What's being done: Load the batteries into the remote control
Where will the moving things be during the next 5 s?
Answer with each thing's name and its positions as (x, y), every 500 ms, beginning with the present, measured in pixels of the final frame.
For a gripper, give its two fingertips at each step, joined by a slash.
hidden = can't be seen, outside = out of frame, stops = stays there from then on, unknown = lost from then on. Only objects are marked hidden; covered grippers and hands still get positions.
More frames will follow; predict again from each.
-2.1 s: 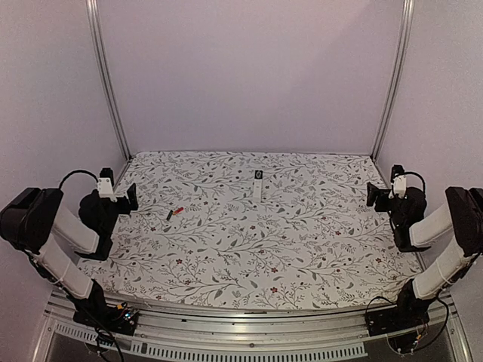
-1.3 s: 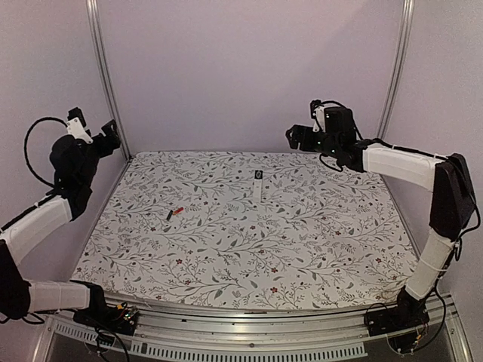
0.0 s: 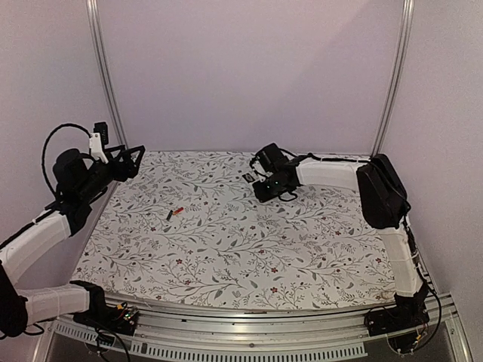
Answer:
white remote control: (257, 186) (221, 137) (198, 158) (199, 159) (198, 154) (196, 154) (191, 154) (190, 155) (195, 169) (199, 166) (188, 153)
white battery cover: hidden hidden hidden hidden hidden hidden (189, 157) (189, 157) (194, 172) (197, 168) (187, 154)
robot's left gripper: (126, 147)/(144, 148) (167, 152)/(171, 172) (182, 138)/(184, 157) (197, 146)/(197, 152) (191, 141)/(194, 141) (189, 145)/(193, 144) (185, 144)/(189, 142) (154, 138)/(163, 142) (178, 152)/(187, 170) (188, 154)/(190, 159) (176, 144)/(179, 146)
robot's right gripper: (258, 195)/(265, 192) (229, 151)/(231, 145) (210, 173)/(210, 166) (211, 175)/(210, 168) (202, 170)/(218, 141) (194, 160)/(211, 137) (197, 163)/(203, 153) (195, 168)/(199, 160) (202, 184)/(202, 176) (205, 182)/(204, 174) (199, 190)/(213, 158)

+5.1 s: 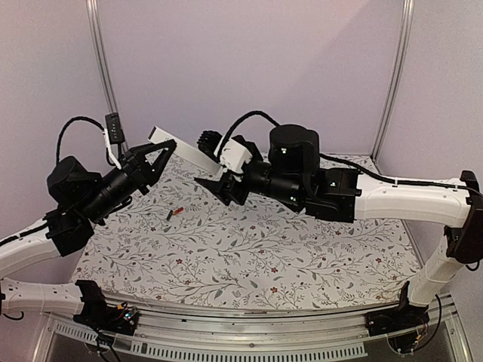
white remote control: (186, 152) (181, 149) (175, 153) (177, 163) (174, 151) (170, 139) (171, 132) (177, 135) (177, 134) (176, 131) (170, 129)
white battery cover: (185, 152) (181, 149) (177, 152) (178, 160) (176, 149) (172, 135) (173, 128) (179, 131) (179, 130) (177, 126) (172, 124)
robot's left gripper: (172, 142)/(174, 143) (168, 141)/(171, 142) (127, 129)/(136, 149) (177, 155)/(180, 172) (177, 157)/(178, 166) (164, 134)/(164, 136) (172, 134)/(171, 133) (178, 137)/(177, 136) (177, 135)/(175, 134) (176, 134)/(175, 133) (171, 131)/(169, 129)
robot's right gripper: (198, 178)/(214, 147) (198, 164)/(203, 155) (189, 176)/(191, 164) (192, 188)/(191, 176) (192, 188)/(191, 173) (208, 192)/(217, 140) (197, 166)/(203, 130) (195, 168)/(200, 132) (197, 156)/(200, 137) (199, 153)/(203, 134) (207, 170)/(216, 127)

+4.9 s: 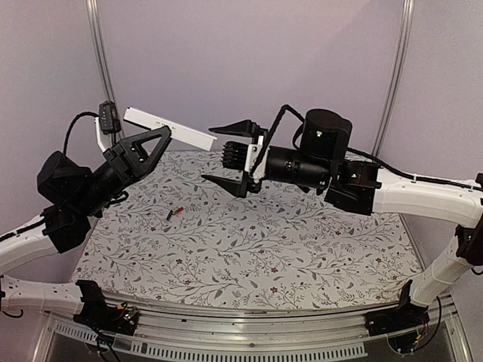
white remote control: (170, 129) (170, 129) (170, 129) (170, 130) (169, 135) (167, 141) (162, 148) (158, 150) (163, 152) (180, 172) (201, 197)
white battery cover: (172, 124) (172, 124) (172, 124) (172, 122) (175, 111) (186, 90) (256, 131) (302, 201) (300, 216) stops
robot's left gripper: (171, 131)/(169, 130) (171, 131)/(169, 130) (171, 131)/(169, 130) (171, 131)/(169, 130) (171, 132)/(170, 131) (169, 142)/(168, 142) (157, 148)/(157, 149) (158, 151)/(159, 151) (162, 152)/(163, 153) (184, 173)/(186, 178) (204, 203)/(203, 213)
robot's right gripper: (203, 174)/(210, 130) (217, 149)/(223, 127) (214, 149)/(217, 134) (214, 142)/(217, 131) (215, 138)/(215, 138) (224, 106)/(224, 106) (306, 124)/(306, 124) (313, 203)/(313, 203) (314, 216)/(322, 225) (269, 158)/(284, 144) (221, 234)/(220, 193)

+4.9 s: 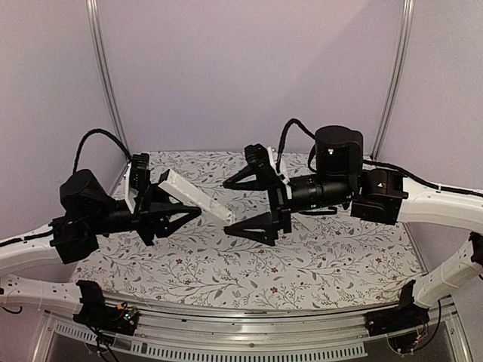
white remote control: (197, 198) (218, 196) (239, 195) (261, 194) (264, 205) (267, 216) (269, 227) stops
robot's left gripper: (200, 199)/(200, 209) (210, 209)/(210, 219) (206, 189)/(212, 218) (151, 171)/(173, 173) (148, 199)/(169, 198) (160, 204)/(177, 205) (180, 192)/(190, 199) (181, 205)/(189, 211) (178, 205)/(184, 209) stops
robot's right gripper: (225, 227)/(225, 184) (218, 228)/(217, 209) (220, 211)/(221, 202) (259, 203)/(265, 199) (273, 236)/(280, 232) (264, 241)/(287, 225) (263, 237)/(286, 220) (266, 240)/(287, 222) stops

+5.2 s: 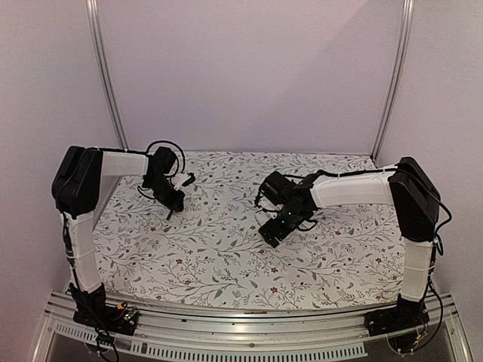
white remote control: (269, 228) (269, 228) (269, 228) (269, 228) (269, 228) (269, 228) (269, 228) (269, 228) (268, 231) (261, 241) (254, 250)
red battery: (178, 210) (178, 210) (201, 192) (227, 170) (251, 153) (261, 152) (263, 155) (269, 164) hidden hidden (253, 234)
robot's left gripper: (180, 208)/(182, 209) (180, 208)/(182, 208) (187, 206)/(188, 206) (211, 148)/(212, 148) (252, 138)/(253, 139) (261, 139)/(261, 140) (262, 139)/(264, 141) (229, 146)/(252, 154) (207, 186)/(234, 193) (199, 193)/(226, 202) (190, 197)/(217, 208)
robot's right gripper: (267, 241)/(288, 222) (268, 240)/(289, 222) (269, 238)/(290, 219) (258, 201)/(280, 185) (255, 155)/(261, 141) (257, 153)/(259, 148) (260, 151)/(261, 150) (269, 170)/(270, 169) (271, 206)/(273, 206) (265, 221)/(266, 221) (253, 244)/(253, 243)

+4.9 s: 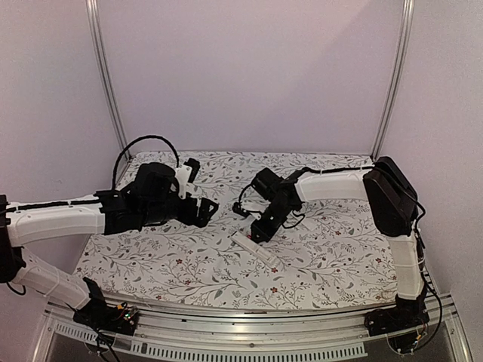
red battery: (251, 237) (268, 218) (280, 218) (281, 216) (281, 218) (276, 226) (264, 242) (265, 251) (266, 253) stops
robot's left gripper: (190, 196)/(217, 207) (221, 220)/(229, 249) (250, 225)/(244, 253) (242, 240)/(236, 259) (242, 249)/(239, 260) (237, 245)/(234, 266) (200, 206)/(213, 230) (168, 182)/(192, 203) (167, 183)/(191, 203) (168, 183)/(192, 202) (149, 197)/(174, 202)
robot's right gripper: (253, 242)/(254, 241) (269, 220)/(269, 219) (284, 225)/(285, 224) (285, 220)/(286, 219) (285, 221)/(286, 221) (278, 231)/(279, 230) (265, 243)/(265, 242) (269, 252)/(269, 250) (268, 256)/(270, 250) (266, 254)/(268, 245) (252, 233)/(265, 206)

